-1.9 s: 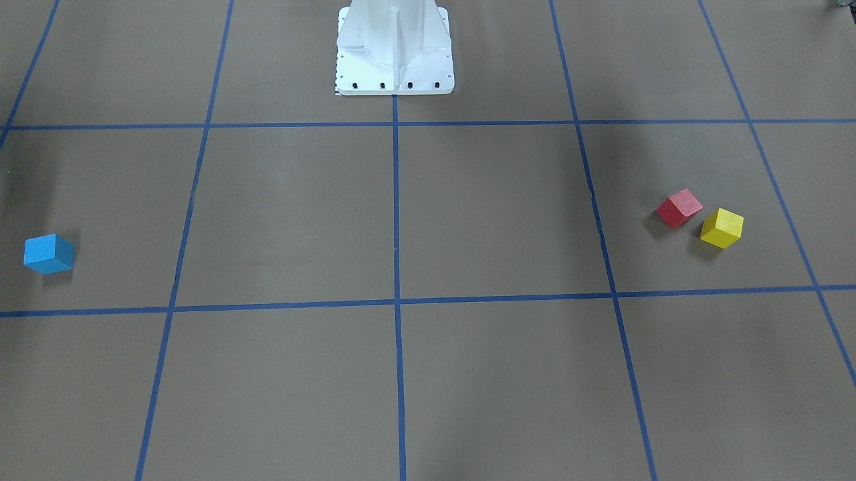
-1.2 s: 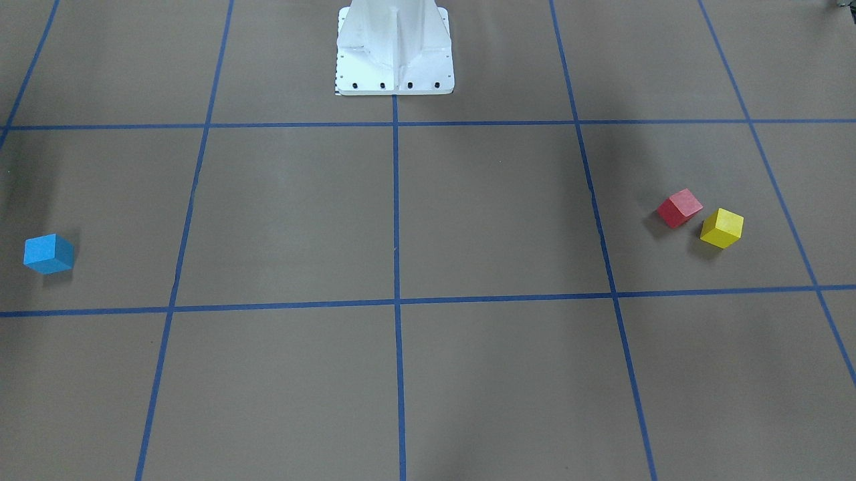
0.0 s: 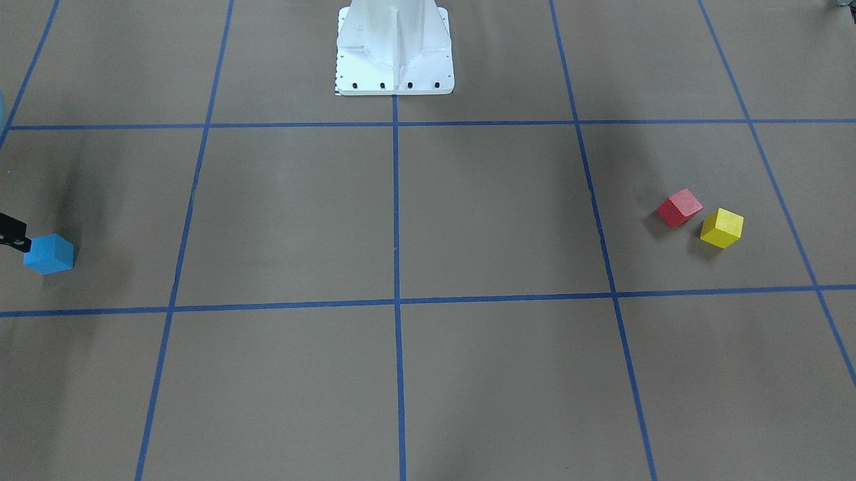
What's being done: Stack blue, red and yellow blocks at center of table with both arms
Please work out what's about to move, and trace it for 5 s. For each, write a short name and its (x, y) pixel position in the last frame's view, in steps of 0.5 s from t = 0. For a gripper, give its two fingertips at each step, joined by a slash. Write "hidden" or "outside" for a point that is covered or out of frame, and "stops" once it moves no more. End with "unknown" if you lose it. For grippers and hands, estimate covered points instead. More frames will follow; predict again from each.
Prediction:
blue block: (48, 254) (48, 254) (48, 254) (50, 260) (119, 269) (248, 278) (360, 273) (382, 269) (391, 268) (394, 264) (397, 261)
robot's right gripper: (24, 247)/outside (50, 248)/outside (68, 245)/(18, 256) (66, 251)/(36, 258) (100, 281)/(68, 290) (249, 292)/(215, 299) (377, 257)/(346, 260) (400, 259)/(372, 261) (402, 257)/(375, 259) (406, 254)/(379, 255) (430, 248)/(382, 252)

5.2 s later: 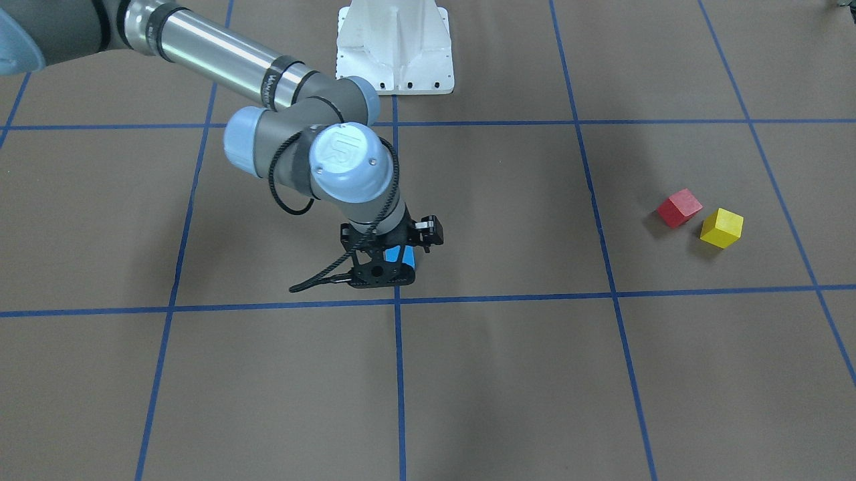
red block: (678, 207) (678, 207) (678, 207) (678, 207) (678, 207) (677, 207) (676, 207) (671, 207) (587, 214) (511, 228) (440, 244)
robot's left gripper: outside (838, 201)/(782, 194) (751, 199)/(707, 207) (706, 195)/(669, 209) (709, 192)/(672, 207) (704, 201)/(667, 215) (695, 206)/(665, 217) (683, 205)/(662, 213) (616, 214)/(589, 220) (498, 227)/(468, 228) (438, 254)/(408, 254)
robot's right gripper: (422, 247)/(372, 252) (310, 278)/(255, 285) (258, 297)/(201, 303) (253, 298)/(197, 304) (252, 299)/(196, 304) (249, 300)/(193, 305) (247, 300)/(191, 305) (247, 299)/(191, 304) (243, 300)/(188, 304) (222, 308)/(165, 312) (176, 319)/(117, 325)

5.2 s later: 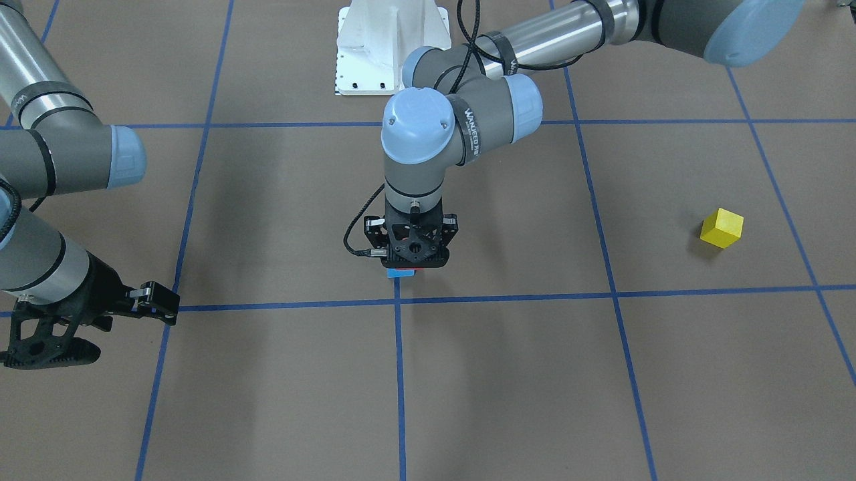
robot's left gripper: (426, 253)/(397, 254) (412, 252)/(384, 253) (415, 253)/(386, 253) (415, 253)/(386, 254) (427, 251)/(378, 252) (445, 235)/(390, 235) (599, 215)/(541, 209) (748, 226)/(689, 213) (768, 236)/(717, 222) (770, 240)/(721, 228) (766, 240)/(718, 229)

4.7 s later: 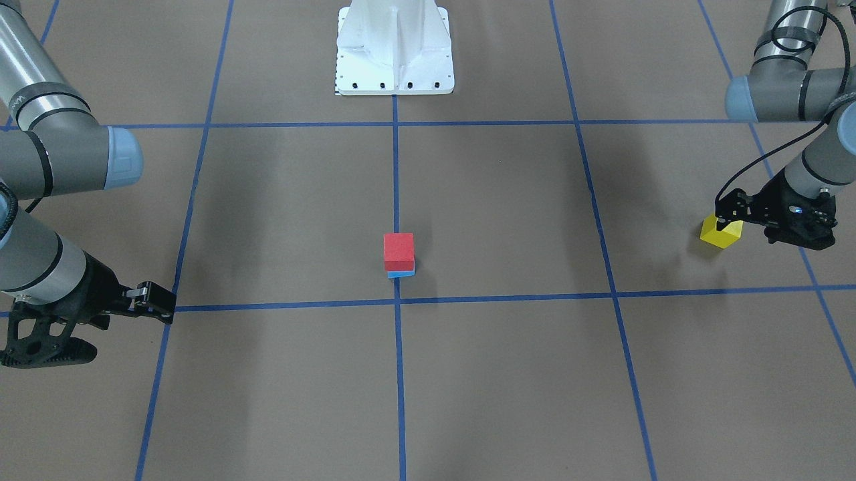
yellow block: (721, 228) (721, 228) (721, 229) (722, 229) (724, 229) (716, 228) (664, 219) (613, 209) (543, 217) (468, 229) (399, 241)
robot's left gripper: (769, 241)/(721, 228) (763, 241)/(715, 230) (751, 240)/(705, 229) (744, 238)/(699, 227) (744, 236)/(699, 226) (734, 230)/(707, 223) (703, 220)/(675, 213) (584, 199)/(552, 200) (454, 195)/(422, 202) (415, 232)/(384, 238) (412, 233)/(381, 238)

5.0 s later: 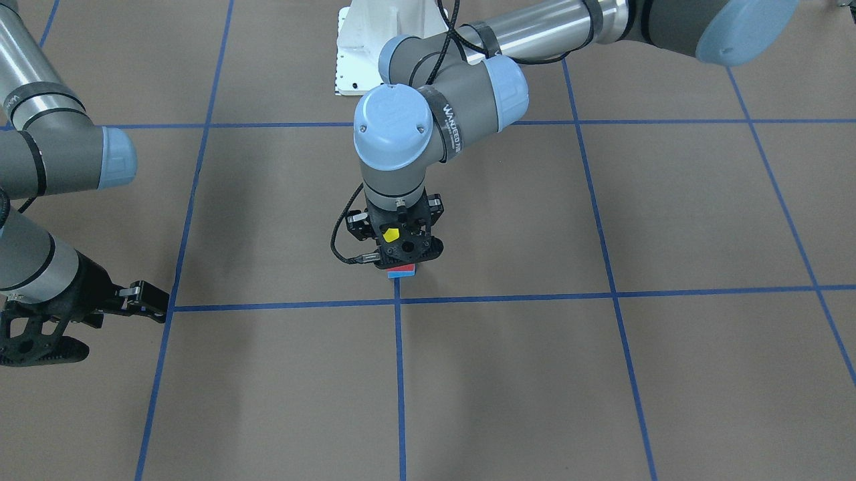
robot's left gripper: (411, 233)/(381, 238) (415, 235)/(385, 241) (415, 234)/(385, 240) (425, 230)/(374, 239) (424, 205)/(369, 212) (576, 180)/(515, 182) (797, 190)/(732, 190) outside outside outside outside
robot's right gripper: (162, 317)/(103, 322) (162, 317)/(103, 322) (161, 317)/(102, 323) (161, 317)/(102, 323) (146, 321)/(86, 327) (33, 323)/outside outside outside outside outside outside

